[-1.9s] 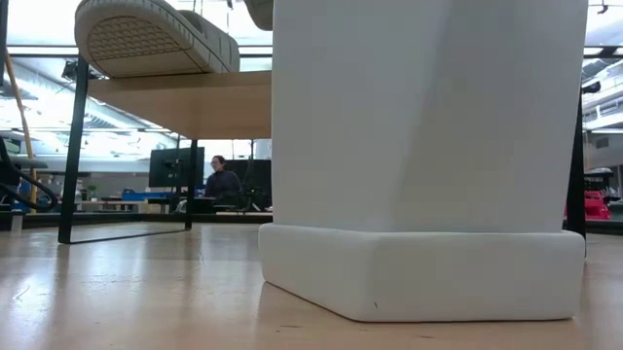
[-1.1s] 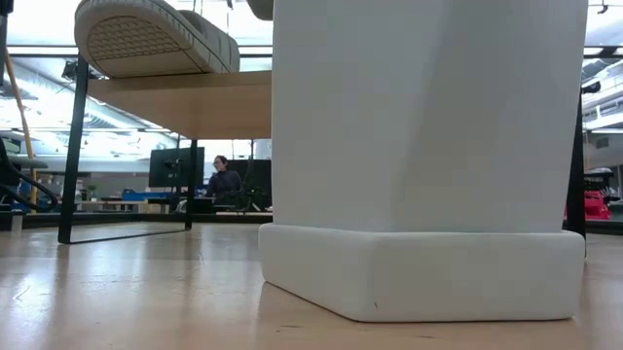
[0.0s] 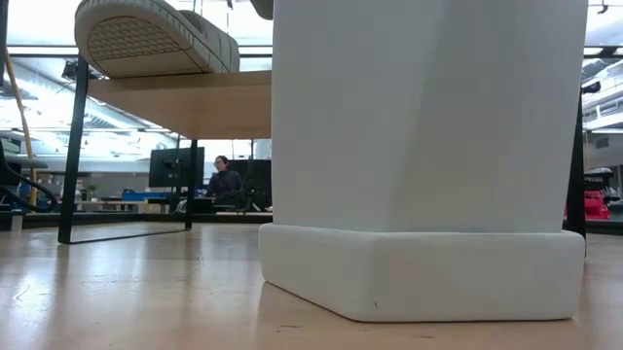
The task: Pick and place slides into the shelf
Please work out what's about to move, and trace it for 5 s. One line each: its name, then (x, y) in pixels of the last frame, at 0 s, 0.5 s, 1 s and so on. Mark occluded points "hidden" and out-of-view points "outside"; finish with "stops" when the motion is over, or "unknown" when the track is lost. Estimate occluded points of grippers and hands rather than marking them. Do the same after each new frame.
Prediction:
white slide sandal: (274, 1) (274, 0) (276, 0) (281, 0) (277, 0) (273, 0) (268, 0) (271, 7) (270, 12) (262, 13) (261, 13)

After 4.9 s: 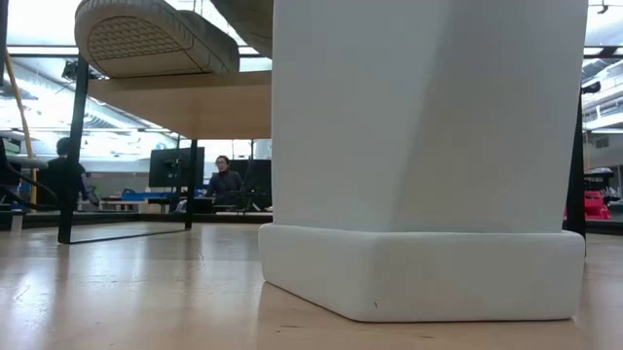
white slide sandal: (158, 38) (159, 36) (173, 34) (154, 35) (138, 33) (124, 31) stops
white slide sandal: (263, 12) (252, 17) (269, 19) (260, 19) (258, 18) (260, 15) (260, 16) (254, 18) (252, 19) (249, 20) (245, 21)

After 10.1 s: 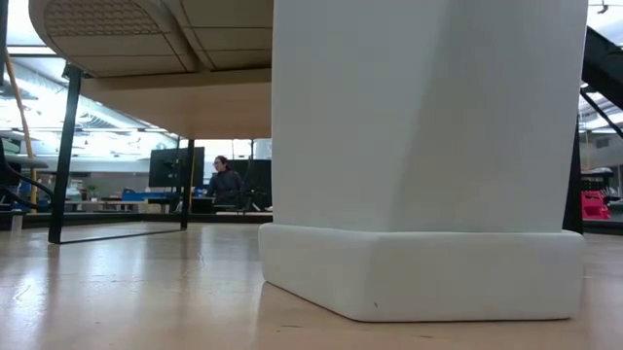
white slide sandal: (237, 18) (242, 17) (242, 25) (243, 30) stops

